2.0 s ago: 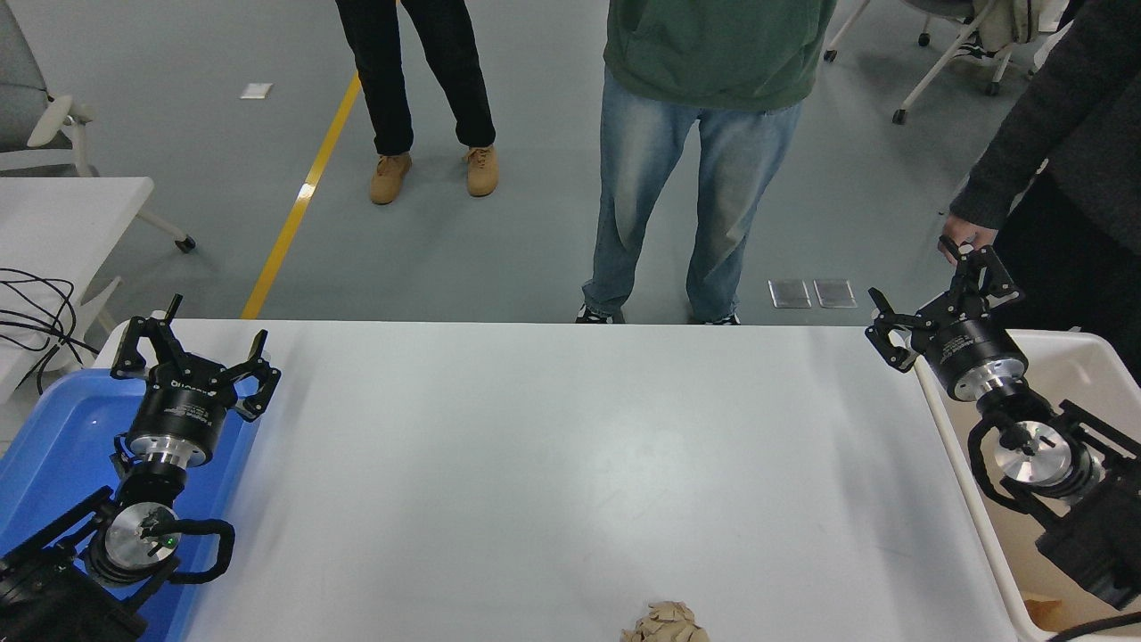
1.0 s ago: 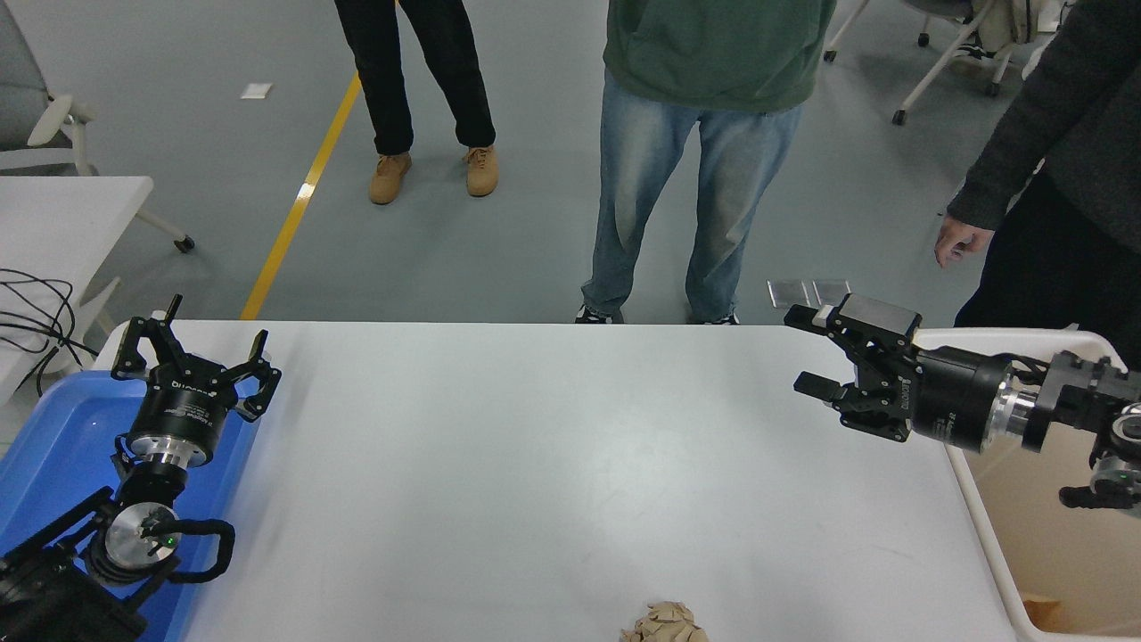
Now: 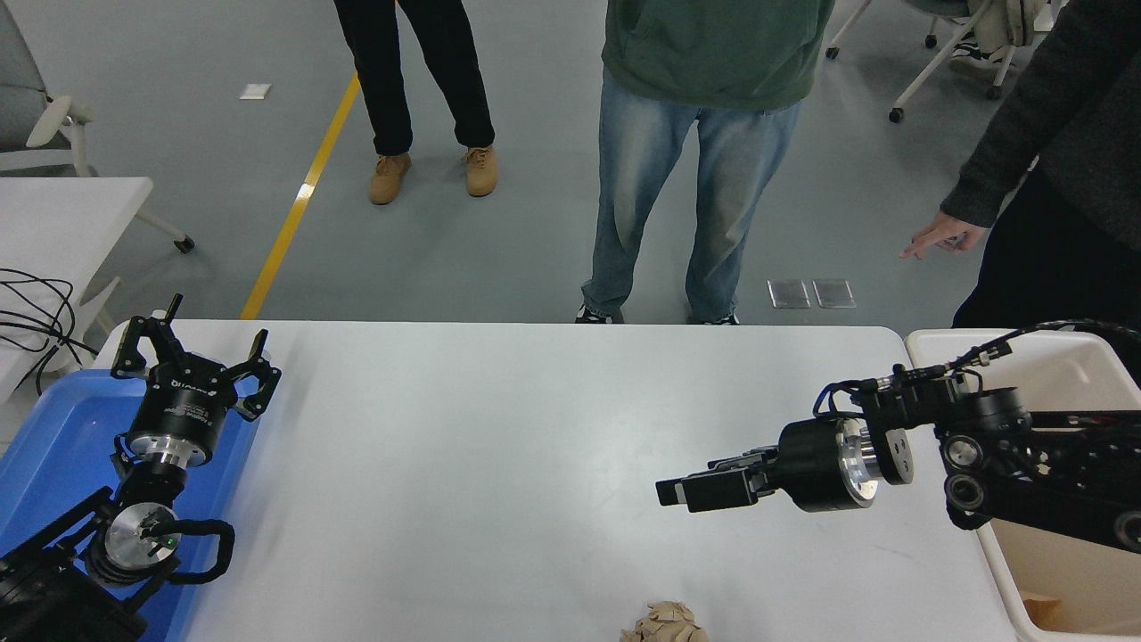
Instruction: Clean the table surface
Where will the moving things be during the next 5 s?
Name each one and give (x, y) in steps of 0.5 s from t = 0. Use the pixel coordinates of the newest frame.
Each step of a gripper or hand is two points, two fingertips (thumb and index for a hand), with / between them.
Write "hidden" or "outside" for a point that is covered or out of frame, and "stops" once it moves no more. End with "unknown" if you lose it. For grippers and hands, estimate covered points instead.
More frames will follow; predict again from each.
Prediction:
human hand: (934, 248)/(902, 255) (938, 248)/(906, 257) (940, 249)/(908, 260) (960, 258)/(929, 267) (1012, 272)/(976, 277) (1023, 283)/(989, 287) (1030, 295)/(997, 300) (1033, 295)/(1001, 300) (1034, 296)/(1002, 301) stops
robot's right gripper: (652, 507)/(698, 480) (634, 575)/(671, 520) (584, 592)/(617, 528) (627, 618)/(651, 547) outside/(641, 574) outside/(640, 587) outside/(663, 606) outside/(672, 635) outside/(664, 640) outside/(658, 634) outside

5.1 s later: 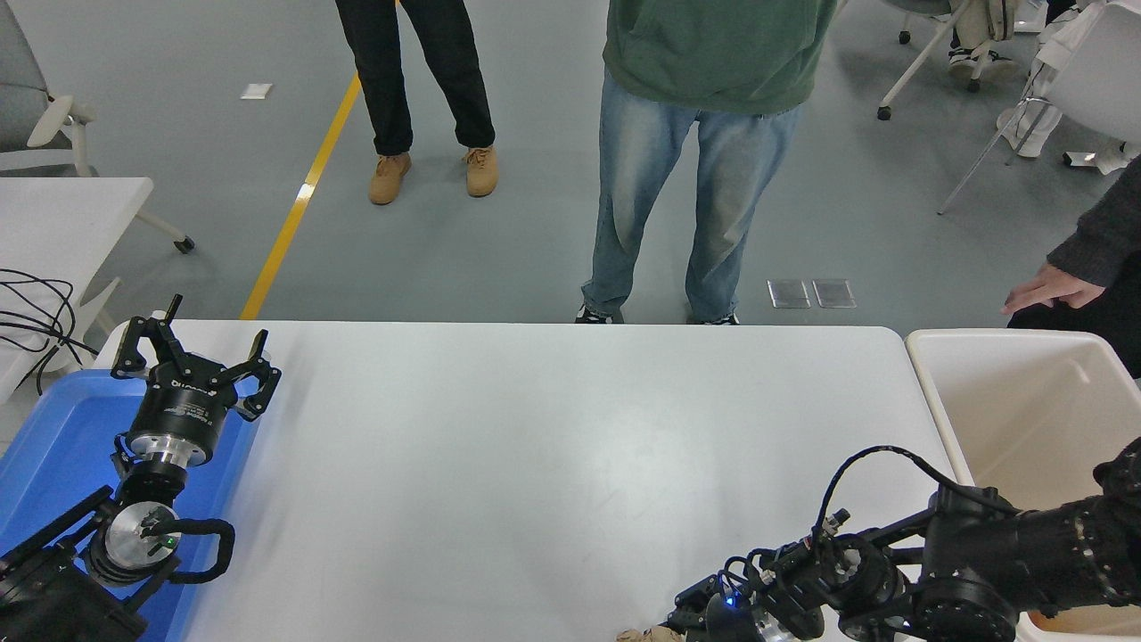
crumpled brown paper ball: (653, 640) (660, 633) (675, 569) (719, 389) (864, 244) (1036, 183) (1122, 255) (1103, 387) (1087, 482) (1083, 495) (1067, 459)
human hand: (1036, 301)/(1005, 309) (1036, 301)/(1005, 307) (1036, 300)/(1040, 322) (1038, 248)/(1043, 266) outside outside (1010, 206)/(1008, 224) (1016, 204)/(1013, 221) (1021, 204)/(1018, 221) (1023, 208)/(1014, 224) (1022, 210)/(1004, 226)
robot's right gripper: outside outside (664, 566)/(664, 566) (697, 384)/(697, 384) (850, 215)/(850, 215) (1067, 151)/(1067, 151) outside (1102, 373)/(1102, 373) (1090, 489)/(1090, 489) (1113, 488)/(1113, 488) (1083, 419)/(1092, 485)

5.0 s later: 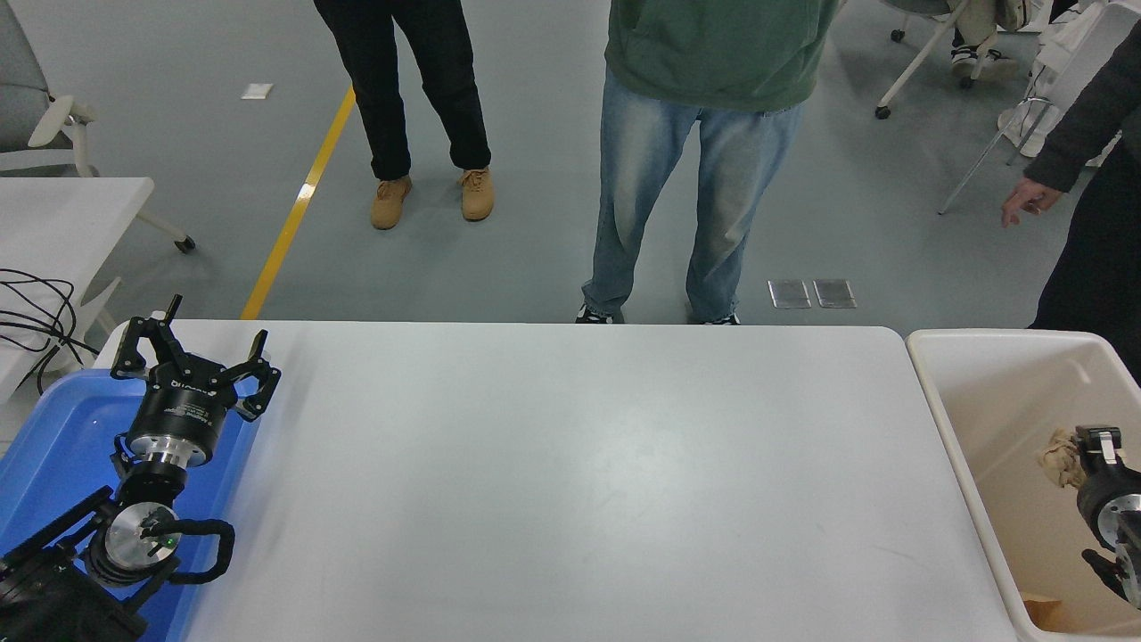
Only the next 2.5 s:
crumpled brown paper ball: (1066, 458) (980, 485) hidden hidden hidden hidden
human hand: (1022, 210)/(1004, 226) (1013, 212)/(988, 223) (1036, 232)/(1034, 248) outside outside outside
robot's right gripper: (1083, 419)/(1092, 485) (1086, 408)/(1095, 474) (1119, 384)/(1122, 451) (1126, 335)/(1079, 394) (1036, 290)/(967, 335) (983, 291)/(908, 326)

